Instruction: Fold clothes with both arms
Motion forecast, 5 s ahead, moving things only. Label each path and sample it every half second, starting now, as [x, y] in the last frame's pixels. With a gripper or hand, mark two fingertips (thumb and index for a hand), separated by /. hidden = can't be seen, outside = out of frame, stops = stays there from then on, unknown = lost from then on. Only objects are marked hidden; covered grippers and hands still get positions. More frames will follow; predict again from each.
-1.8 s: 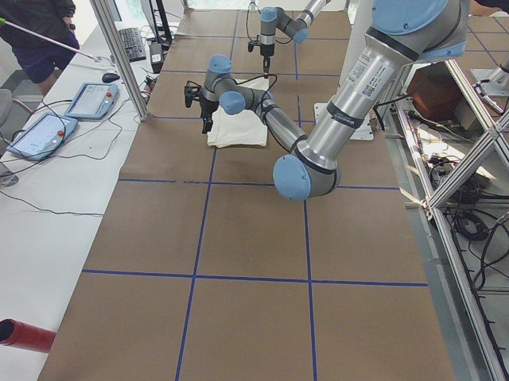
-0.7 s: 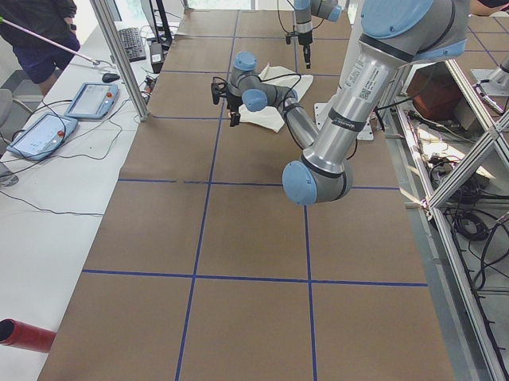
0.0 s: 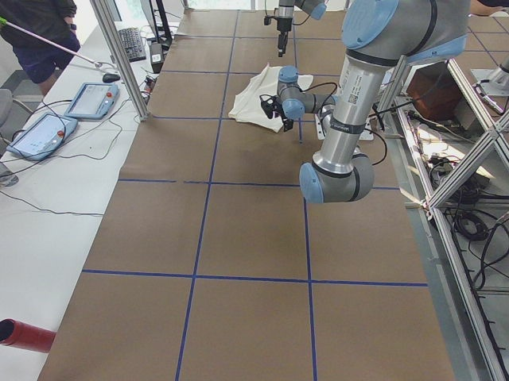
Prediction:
cream cloth garment: [270, 98] [270, 98] [270, 98] [268, 100] [262, 105] [255, 110] [245, 114] [237, 118] stops
robot's left gripper: [284, 131]/[276, 118] [285, 135]/[277, 123] [282, 133]/[276, 125] [274, 129]/[274, 128] [249, 132]/[249, 132] [215, 135]/[215, 135] [195, 131]/[194, 131] [189, 131]/[189, 130] [180, 137]/[179, 127] [197, 134]/[196, 118] [208, 131]/[207, 114]
robot's right gripper: [281, 59]/[284, 55] [277, 56]/[280, 54] [276, 56]/[279, 54] [276, 56]/[279, 53] [276, 57]/[279, 54] [274, 58]/[278, 54] [273, 59]/[276, 55] [272, 60]/[275, 56] [268, 64]/[272, 60] [267, 74]/[271, 69] [272, 96]/[275, 86]

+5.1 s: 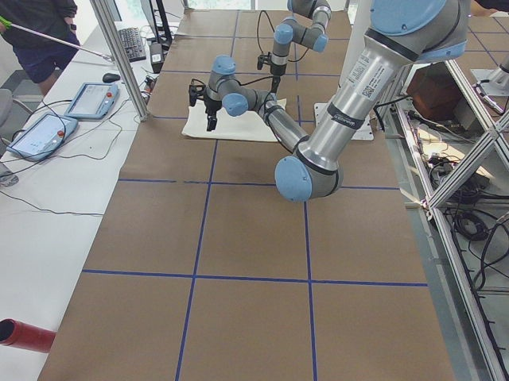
reacher stick with green handle: [52, 40] [54, 41] [55, 41] [55, 41] [55, 41] [55, 41] [56, 41] [45, 30] [33, 18] [21, 5] hidden
robot's left gripper: [209, 131]/[208, 114] [212, 131]/[211, 115] [214, 131]/[213, 115] [215, 130]/[214, 114] [217, 130]/[216, 114] [218, 129]/[217, 113] [230, 129]/[227, 113] [265, 134]/[258, 119] [284, 137]/[274, 126] [286, 142]/[277, 132] [289, 142]/[280, 133]
robot's right gripper: [274, 100]/[276, 89] [277, 106]/[277, 93] [279, 105]/[278, 92] [278, 104]/[278, 91] [275, 101]/[275, 88] [271, 95]/[272, 82] [266, 88]/[266, 77] [266, 86]/[266, 77] stops

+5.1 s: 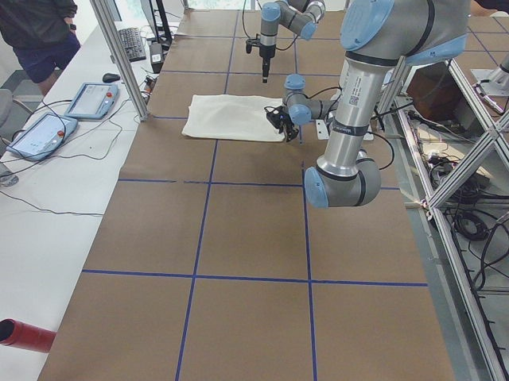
reacher stick with green handle: hidden hidden hidden hidden hidden hidden [47, 83] [45, 86] [41, 90] [39, 92] [37, 95]
human hand on the left: outside outside outside outside outside outside [24, 50]/[21, 58] [20, 51]/[17, 58] [13, 52]/[10, 59] [9, 53]/[7, 60] [6, 54]/[3, 62]
human hand on the right: [70, 21]/[72, 26] [70, 22]/[72, 27] [70, 23]/[72, 28] [70, 23]/[72, 28] [70, 24]/[72, 29] [68, 24]/[71, 29] [67, 23]/[69, 28] [62, 21]/[64, 26] [55, 20]/[58, 25] outside outside
robot's left gripper: [289, 142]/[280, 133] [283, 142]/[277, 135] [282, 142]/[276, 135] [283, 141]/[277, 134] [282, 139]/[281, 138] [285, 137]/[284, 137] [287, 132]/[287, 132] stops
robot's right gripper: [265, 83]/[266, 74] [265, 83]/[265, 74] [265, 83]/[265, 74] [264, 83]/[265, 74] [264, 83]/[265, 74] [264, 82]/[265, 73] [269, 86]/[272, 77] [278, 100]/[283, 92] [278, 106]/[285, 98] [281, 108]/[288, 99] [282, 108]/[289, 99]

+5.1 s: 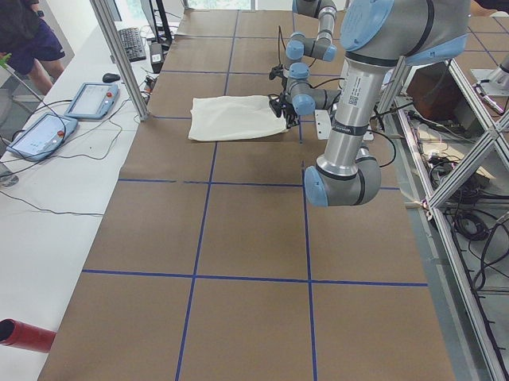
cream cloth garment: [239, 118] [240, 118] [240, 118] [240, 117] [245, 118] [251, 118] [256, 119] [249, 120] [241, 121] [235, 122] [231, 123]
reacher stick with green handle: [37, 95] [41, 94] [45, 94] [49, 93] [51, 88] [53, 84] [56, 79] stops
human hand on the left: [5, 55]/[2, 62] [15, 56]/[12, 63] [26, 57]/[22, 65] [36, 59]/[32, 67] [42, 59]/[38, 67] [48, 60]/[44, 68] [54, 60]/[50, 68] [57, 59]/[52, 66] [59, 57]/[55, 65] stops
human hand on the right: outside outside outside [68, 13]/[72, 19] [65, 27]/[68, 32] [61, 41]/[63, 46] [57, 55]/[59, 60] [58, 55]/[60, 61] [60, 54]/[61, 60] [60, 54]/[62, 60] outside
robot's left gripper: [288, 128]/[288, 128] [288, 128]/[287, 128] [288, 128]/[287, 128] [288, 128]/[288, 127] [292, 122]/[292, 121] [307, 116]/[306, 116] [304, 114]/[304, 114] [274, 110]/[274, 110] [242, 115]/[242, 115] [215, 129]/[215, 129] [205, 136]/[202, 126]
robot's right gripper: [282, 108]/[289, 99] [283, 108]/[288, 102] [282, 106]/[285, 103] [281, 104]/[281, 104] [284, 99]/[285, 99] [298, 92]/[298, 92] [288, 93]/[289, 93] [264, 91]/[264, 91] [238, 97]/[238, 97] [220, 102]/[223, 100] [210, 95]/[219, 89]

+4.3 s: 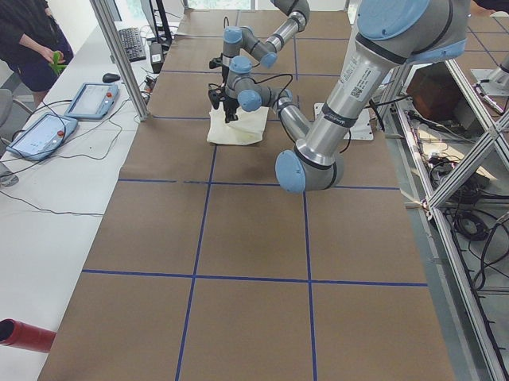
cream cloth garment: [237, 121] [233, 123] [229, 124] stops
human hand on the left: [60, 56]/[56, 64] [60, 55]/[57, 63] [60, 54]/[58, 62] [59, 56]/[58, 64] [58, 61]/[57, 69] [56, 65]/[55, 73] [55, 66]/[55, 75] [54, 67]/[55, 76] [54, 67]/[55, 77] [53, 66]/[54, 76] [53, 63]/[55, 76]
robot's left gripper: [226, 123]/[225, 123] [209, 135]/[207, 131] [202, 134]/[198, 118] [198, 128]/[194, 111] [198, 126]/[195, 109] [199, 125]/[195, 109] [199, 125]/[195, 108] [199, 125]/[195, 108] [199, 127]/[195, 110] [199, 138]/[200, 120] [179, 182]/[186, 163]
robot's right gripper: [227, 102]/[227, 102] [212, 98]/[220, 94] [213, 95]/[223, 90] [233, 109]/[240, 102] [241, 113]/[246, 106] [242, 110]/[243, 109] [236, 104]/[236, 104] [228, 96]/[228, 96] [222, 92]/[225, 88] [212, 69]/[218, 63] [216, 43]/[217, 35]

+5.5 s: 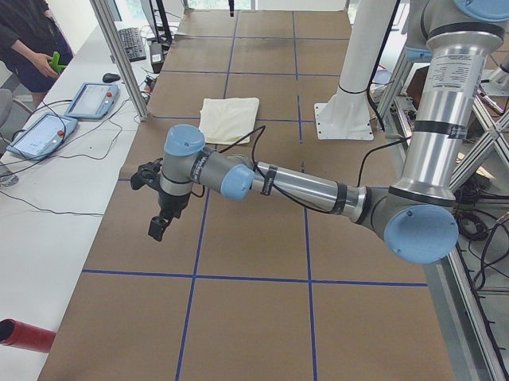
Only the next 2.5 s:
human hand on the left: [53, 60]/[56, 76] [31, 73]/[33, 85] [10, 86]/[11, 92] [17, 78]/[18, 85] [24, 71]/[24, 77] [30, 64]/[31, 70]
robot's left gripper: [160, 243]/[177, 222] [193, 281]/[208, 254] [207, 286]/[215, 257] [217, 269]/[221, 242] stops
robot's right gripper: [234, 16]/[233, 10] [251, 6]/[250, 1] [254, 5]/[254, 0] stops

